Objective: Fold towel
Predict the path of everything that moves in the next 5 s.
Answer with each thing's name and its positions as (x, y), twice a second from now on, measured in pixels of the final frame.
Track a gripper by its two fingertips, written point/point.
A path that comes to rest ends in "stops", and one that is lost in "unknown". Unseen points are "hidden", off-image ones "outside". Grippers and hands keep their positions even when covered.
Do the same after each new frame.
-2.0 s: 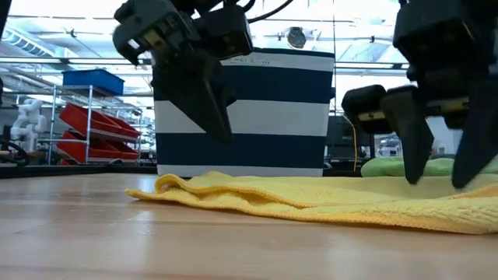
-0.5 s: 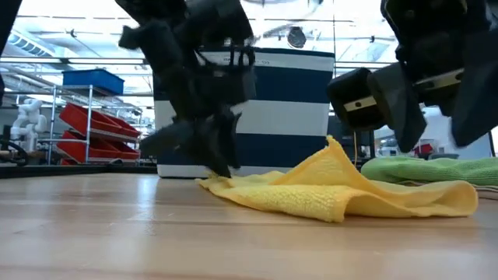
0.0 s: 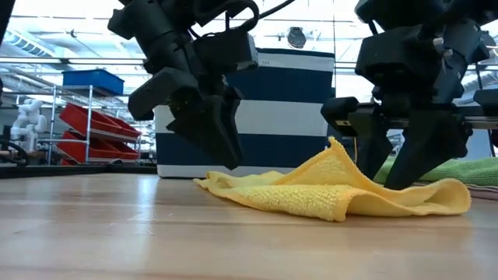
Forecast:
yellow towel: (338, 189) (338, 189) (338, 189) (320, 192) (298, 192) (300, 194) (302, 195) (302, 195) (301, 195) (300, 195) (293, 187)
robot's left gripper: (241, 156)/(234, 161) (243, 167)/(237, 172) (237, 171)/(233, 174) (228, 175)/(225, 178) (242, 190)/(238, 194) (255, 152)/(253, 154) (249, 146)/(240, 148) (241, 136)/(227, 136) (251, 146)/(240, 147) (255, 147)/(243, 150) (244, 160)/(233, 167)
robot's right gripper: (384, 194)/(361, 188) (374, 176)/(353, 176) (392, 170)/(365, 168) (404, 222)/(376, 217) (353, 209)/(331, 205) (360, 134)/(336, 133) (436, 178)/(385, 163) (444, 176)/(372, 157) (437, 171)/(376, 157) (425, 223)/(365, 200) (381, 208)/(378, 207)

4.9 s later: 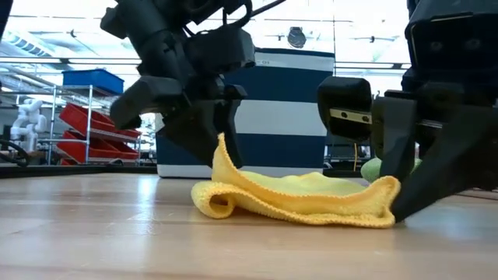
yellow towel: (292, 194) (297, 159) (299, 133) (288, 149) (284, 169) (283, 174) (283, 174) (280, 174) (280, 177) (277, 179) (277, 181)
robot's left gripper: (240, 161)/(229, 168) (249, 174)/(239, 179) (248, 191)/(235, 197) (246, 193)/(230, 199) (248, 186)/(234, 193) (248, 186)/(235, 192) (249, 185)/(236, 191) (252, 178)/(240, 184) (231, 122)/(225, 129) (272, 88)/(261, 83) (269, 186)/(264, 190)
robot's right gripper: (385, 212)/(376, 208) (379, 180)/(379, 180) (350, 57)/(350, 57) (316, 116)/(316, 116) (320, 163)/(320, 162) (319, 142)/(318, 133) (333, 164)/(322, 160) (325, 204)/(315, 197) (330, 206)/(320, 198) (316, 197)/(309, 190) (315, 196)/(308, 189)

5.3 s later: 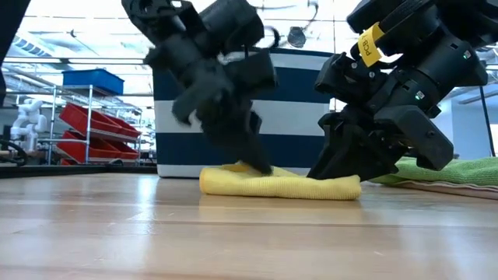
yellow towel: (279, 183) (283, 183) (287, 183) (293, 184) (299, 183) (302, 182) (340, 159) (356, 134) (396, 129) (430, 138) (446, 154)
robot's left gripper: (270, 170)/(265, 170) (252, 157)/(245, 156) (246, 177)/(240, 178) (254, 189)/(249, 191) (256, 188)/(251, 190) (258, 186)/(253, 188) (288, 111)/(286, 108) (291, 108)/(289, 104) (291, 107)/(289, 104) (291, 104)/(289, 100) (291, 101)/(288, 96)
robot's right gripper: (316, 197)/(309, 190) (310, 162)/(302, 158) (334, 168)/(318, 165) (347, 188)/(322, 179) (343, 218)/(326, 210) (351, 201)/(349, 200) (357, 145)/(357, 145) (369, 108)/(368, 108) (406, 89)/(406, 89) (432, 113)/(431, 113) (486, 142)/(470, 145)

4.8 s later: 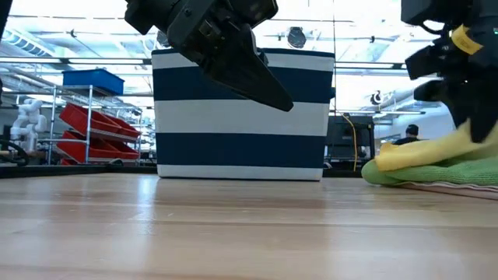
yellow towel: (447, 149) (445, 158) (445, 158) (445, 158) (441, 164) (443, 166) (428, 163) (409, 159) (405, 160) (409, 161) (406, 157)
green towel: (444, 173) (444, 175) (444, 175) (444, 175) (444, 175) (444, 174) (425, 175) (402, 178) (393, 180) stops
pale pink towel: (463, 188) (463, 188) (463, 188) (463, 188) (463, 189) (464, 189) (449, 190) (430, 192) (422, 196) stops
robot's right gripper: (478, 142)/(469, 142) (490, 138)/(465, 144) (463, 128)/(440, 136) (445, 141)/(427, 143) (444, 195)/(430, 187) (443, 199)/(437, 194) (440, 197)/(440, 197) (418, 187)/(418, 187) (452, 186)/(430, 182) outside/(414, 131) outside/(482, 161)

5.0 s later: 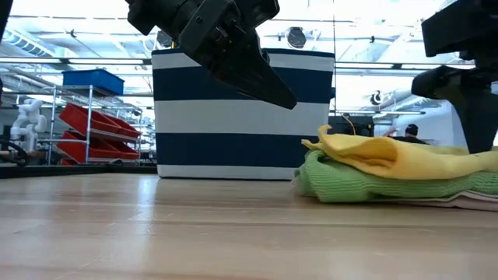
yellow towel: (406, 157) (375, 155) (348, 156) (324, 158) (318, 157) (300, 137) (289, 131) (284, 131) (296, 114) (295, 109) (298, 104)
green towel: (397, 181) (372, 182) (346, 181) (318, 179) (308, 178) (298, 163) (291, 159) (286, 159) (300, 144) (297, 140) (298, 136)
pale pink towel: (423, 197) (398, 196) (372, 194) (347, 191) (341, 191) (333, 190) (330, 189) (321, 186) (339, 186) stops
robot's left gripper: (295, 99)/(293, 96) (294, 99)/(293, 95) (294, 99)/(293, 95) (295, 97)/(293, 92) (299, 88)/(295, 81) (314, 102)/(316, 100) (321, 83)/(336, 73) (316, 112)/(337, 115) (309, 105)/(330, 114) (290, 128)/(302, 146) (281, 110)/(284, 120)
robot's right gripper: outside/(482, 161) outside/(482, 213) (417, 189)/(386, 171) (402, 183)/(376, 168) (388, 175)/(386, 174) (349, 121)/(349, 120) (337, 122)/(337, 122) (327, 114)/(327, 114) (329, 89)/(329, 89) (329, 87)/(329, 87) (335, 90)/(335, 90)

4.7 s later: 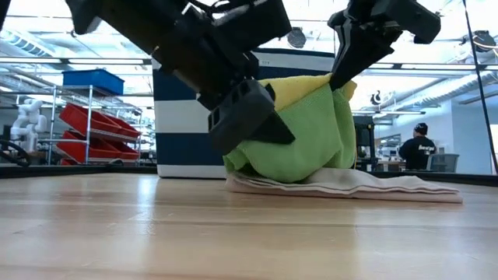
yellow towel: (294, 107) (301, 101) (322, 93) (341, 93) (359, 95) (358, 115) (351, 140) (348, 149) (341, 152) (334, 155) (338, 159)
green towel: (296, 138) (300, 135) (315, 128) (335, 132) (354, 140) (346, 154) (331, 170) (331, 173) (324, 174) (312, 176) (313, 178)
pale pink towel: (342, 186) (342, 186) (349, 186) (352, 187) (352, 188) (345, 188) (336, 188) (339, 188) (327, 186) (310, 185) (310, 184)
robot's left gripper: (282, 113)/(293, 134) (280, 106)/(280, 108) (289, 91)/(289, 92) (310, 84)/(311, 85) (317, 115)/(317, 116) (293, 151)/(291, 153) (291, 166)/(289, 168) (308, 160)/(307, 162) (303, 169)/(302, 171) (298, 175)/(293, 182) (297, 201)/(292, 212)
robot's right gripper: (330, 88)/(330, 88) (341, 90)/(341, 90) (363, 83)/(363, 83) (386, 63)/(386, 63) (417, 63)/(417, 63) (455, 103)/(450, 103) (427, 109)/(400, 104) (391, 147)/(364, 134) (377, 192)/(357, 173) (357, 184)/(355, 181) (359, 186)/(359, 186)

